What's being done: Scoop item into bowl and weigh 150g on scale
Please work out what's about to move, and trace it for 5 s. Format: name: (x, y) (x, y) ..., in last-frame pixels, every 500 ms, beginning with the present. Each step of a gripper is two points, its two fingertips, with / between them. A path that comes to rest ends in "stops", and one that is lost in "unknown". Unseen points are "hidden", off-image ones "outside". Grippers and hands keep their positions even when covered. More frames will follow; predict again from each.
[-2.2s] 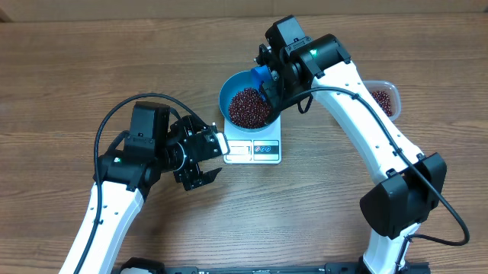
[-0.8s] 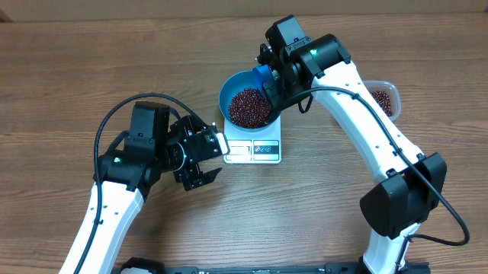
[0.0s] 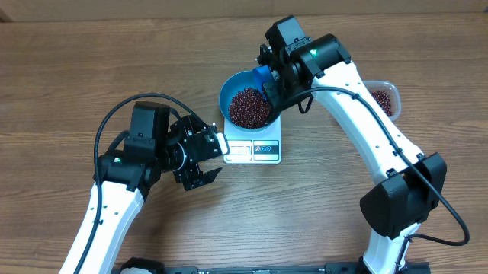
blue plastic scoop: (269, 80) (269, 80) (269, 80) (269, 80) (269, 80) (268, 81) (267, 80) (269, 79) (267, 80) (255, 86) (241, 93)
robot's right gripper: (279, 100)/(279, 100) (279, 100)/(279, 100) (279, 100)/(279, 100) (280, 100)/(280, 100) (279, 100)/(279, 100) (279, 100)/(279, 100) (276, 100)/(276, 100) (278, 99)/(278, 99) (280, 97)/(280, 97) (256, 107)/(256, 107) (250, 110)/(250, 110)

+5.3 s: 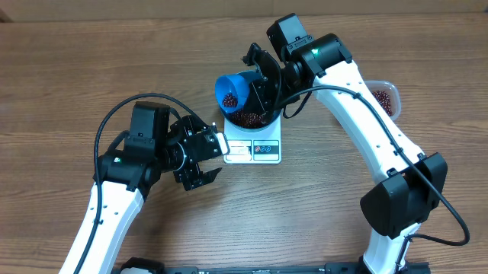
blue plastic scoop: (240, 93) (246, 90) (253, 85) (279, 80) (333, 76) (387, 72) hidden hidden hidden hidden hidden
robot's right gripper: (249, 109)/(249, 109) (255, 105)/(255, 105) (259, 103)/(259, 103) (284, 73)/(284, 73) (360, 52)/(360, 52) (394, 81)/(394, 81) (403, 94)/(403, 94) (385, 93)/(385, 93) (391, 93)/(391, 93) (395, 92)/(395, 92) (397, 91)/(397, 91)

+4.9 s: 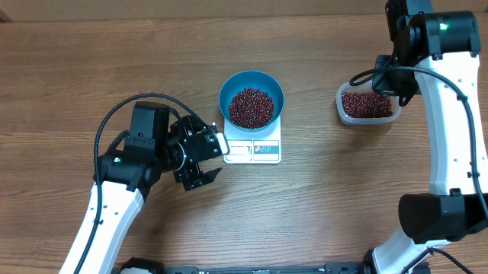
blue plastic scoop: hidden hidden (391, 88) (381, 95) (369, 103) (365, 106) stops
robot's right gripper: (396, 91)/(396, 91) (391, 91)/(391, 91) (394, 89)/(394, 89) (372, 103)/(372, 103) (365, 106)/(365, 106) (361, 102)/(368, 110) (360, 102)/(370, 112) (369, 111)/(384, 120) (375, 110)/(395, 120) (369, 100)/(404, 118) (367, 104)/(406, 109)

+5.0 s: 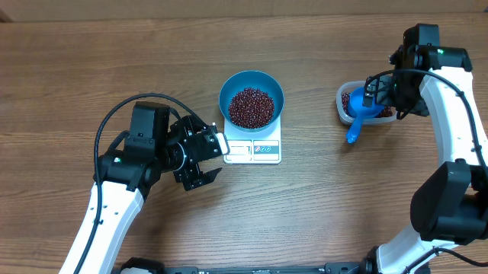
robot's left gripper: (206, 131)/(219, 170) (206, 131)/(219, 170) (206, 131)/(219, 170) (206, 131)/(219, 170) (206, 131)/(219, 170) (205, 131)/(218, 170) (200, 136)/(213, 174) (198, 137)/(212, 175) (199, 128)/(213, 166) (212, 129)/(227, 165) (214, 149)/(234, 178)

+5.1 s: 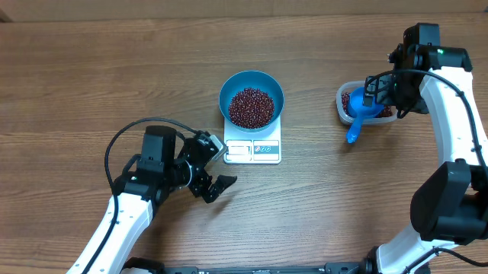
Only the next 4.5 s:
robot's left gripper: (213, 155)/(235, 181) (212, 161)/(235, 183) (201, 171)/(228, 187) (187, 162)/(217, 183) (177, 152)/(209, 179) (171, 147)/(204, 178) (147, 141)/(189, 168) (127, 144)/(175, 157) (113, 157)/(156, 152) (117, 164)/(158, 158)

